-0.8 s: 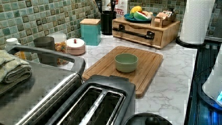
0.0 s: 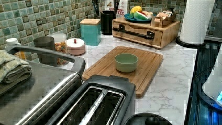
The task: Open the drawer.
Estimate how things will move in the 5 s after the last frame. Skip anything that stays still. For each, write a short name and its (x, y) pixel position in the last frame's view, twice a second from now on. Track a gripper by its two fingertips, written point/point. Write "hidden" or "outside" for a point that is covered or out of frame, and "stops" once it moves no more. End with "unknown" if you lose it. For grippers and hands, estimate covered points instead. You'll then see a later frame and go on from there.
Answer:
black robot gripper: (98, 15)/(116, 12) (108, 19)/(122, 15) (116, 22)/(127, 17) (122, 24)/(132, 19) (126, 26)/(134, 21) (125, 31)/(133, 26) (123, 35)/(131, 30) (123, 36)/(132, 31) (123, 38)/(132, 33) (123, 41)/(132, 35) (120, 43)/(131, 37)

